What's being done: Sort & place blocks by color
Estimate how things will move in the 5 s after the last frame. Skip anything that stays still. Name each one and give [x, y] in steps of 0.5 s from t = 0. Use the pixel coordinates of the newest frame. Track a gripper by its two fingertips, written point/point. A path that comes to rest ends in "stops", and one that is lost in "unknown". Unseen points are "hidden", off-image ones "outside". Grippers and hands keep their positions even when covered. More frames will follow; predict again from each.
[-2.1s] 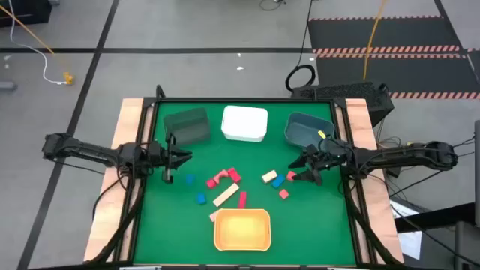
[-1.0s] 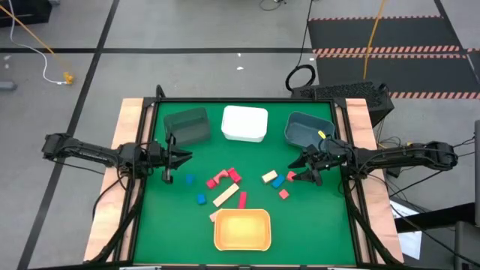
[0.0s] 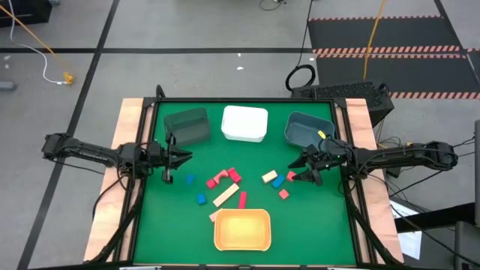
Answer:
pink cube: [291, 176] [291, 176] [291, 176] [291, 176] [291, 176] [291, 176] [291, 176] [291, 176] hidden hidden [285, 162]
robot's right gripper: [291, 178]/[288, 168] [292, 175]/[287, 165] [291, 171]/[285, 159] [283, 150]/[286, 138] [278, 155]/[284, 145] [286, 179]/[292, 168] [287, 182]/[294, 171] [288, 178]/[294, 166] [291, 177]/[294, 172] [287, 179]/[290, 175] [282, 169]/[283, 165]

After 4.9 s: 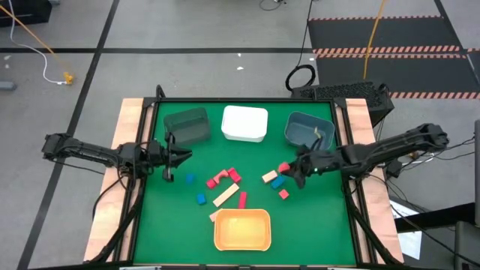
pink cube: [283, 167] [289, 143] [304, 130] [308, 133] [307, 140] stops
robot's left gripper: [192, 152]/[192, 155] [171, 136]/[170, 139] [169, 132]/[168, 135] [169, 131]/[168, 134] [172, 133]/[171, 135] [175, 127]/[174, 129] [209, 139]/[210, 142] [212, 168]/[214, 169] [221, 170]/[223, 172] [217, 168]/[219, 169] [194, 176]/[196, 176]
robot's right gripper: [281, 172]/[283, 168] [286, 145]/[289, 143] [301, 133]/[305, 130] [305, 134]/[314, 129] [299, 136]/[310, 129] [292, 130]/[301, 122] [287, 123]/[296, 115] [287, 120]/[295, 109] [287, 125]/[294, 112] [287, 123]/[294, 112] [286, 118]/[293, 107]

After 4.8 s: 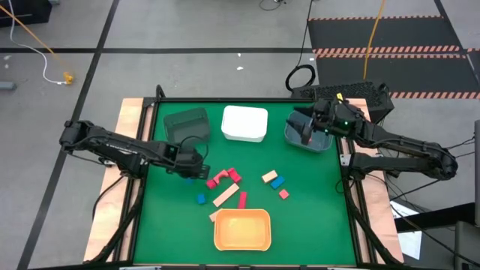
robot's left gripper: [198, 175]/[200, 176] [195, 175]/[198, 175] [196, 172]/[198, 173] [191, 169]/[193, 170] [190, 185]/[193, 185] [185, 176]/[192, 176] [188, 173]/[197, 175] [186, 182]/[196, 184] [186, 185]/[195, 186] [186, 184]/[196, 185] [182, 183]/[191, 183]

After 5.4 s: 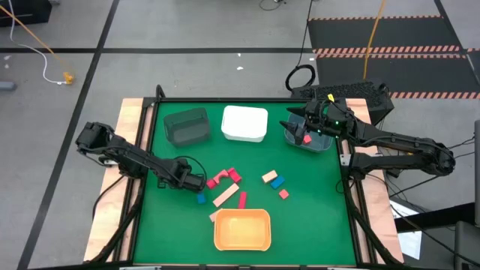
robot's left gripper: [183, 184]/[189, 184] [194, 158]/[199, 158] [188, 127]/[193, 126] [184, 121]/[190, 120] [183, 122]/[193, 121] [188, 124]/[197, 124] [225, 123]/[229, 124] [239, 149]/[240, 152] [238, 160]/[239, 164] stops
robot's right gripper: [280, 121]/[287, 109] [280, 121]/[287, 109] [280, 120]/[286, 110] [280, 120]/[287, 110] [280, 125]/[286, 116] [278, 130]/[284, 120] [287, 149]/[294, 140] [277, 167]/[277, 153] [269, 181]/[267, 166] [269, 182]/[268, 168] [270, 178]/[270, 173]

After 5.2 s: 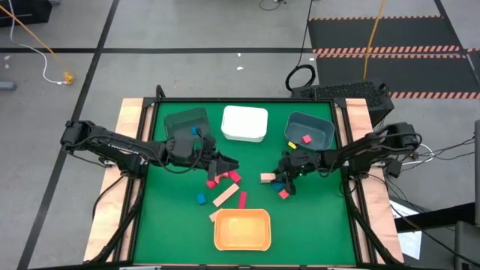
short plain wooden block: [268, 178] [267, 150] [262, 128] [255, 121] [250, 123] [248, 131] stops
robot's left gripper: [238, 162]/[239, 166] [238, 154]/[239, 158] [237, 131]/[238, 136] [235, 123]/[238, 127] [234, 122]/[236, 127] [233, 139]/[236, 143] [212, 182]/[214, 188] [211, 179]/[208, 188] [216, 178]/[212, 186] [217, 181]/[213, 188] [212, 185]/[207, 192]
robot's right gripper: [270, 180]/[270, 175] [266, 152]/[267, 147] [262, 130]/[264, 126] [251, 120]/[254, 116] [250, 123]/[253, 119] [249, 121]/[255, 113] [262, 123]/[268, 113] [263, 129]/[268, 119] stops

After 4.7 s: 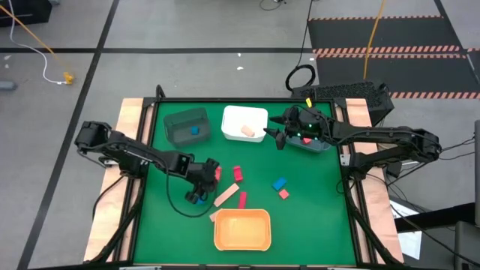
red cube: hidden hidden hidden hidden hidden hidden [237, 229] [245, 229] [250, 224] stops
robot's left gripper: [217, 184]/[212, 191] [213, 184]/[209, 191] [214, 183]/[210, 190] [216, 183]/[212, 191] [216, 184]/[215, 188] [237, 203]/[235, 208] [244, 232]/[242, 237] [247, 225]/[246, 234] [242, 198]/[241, 208] [203, 185]/[211, 189] [195, 186]/[204, 188]
robot's right gripper: [264, 129]/[269, 119] [264, 130]/[270, 120] [264, 130]/[270, 121] [265, 130]/[270, 121] [265, 130]/[270, 121] [266, 134]/[272, 125] [278, 155]/[282, 145] [279, 158]/[282, 147] [279, 158]/[282, 147] [277, 157]/[281, 147] [275, 155]/[279, 145]

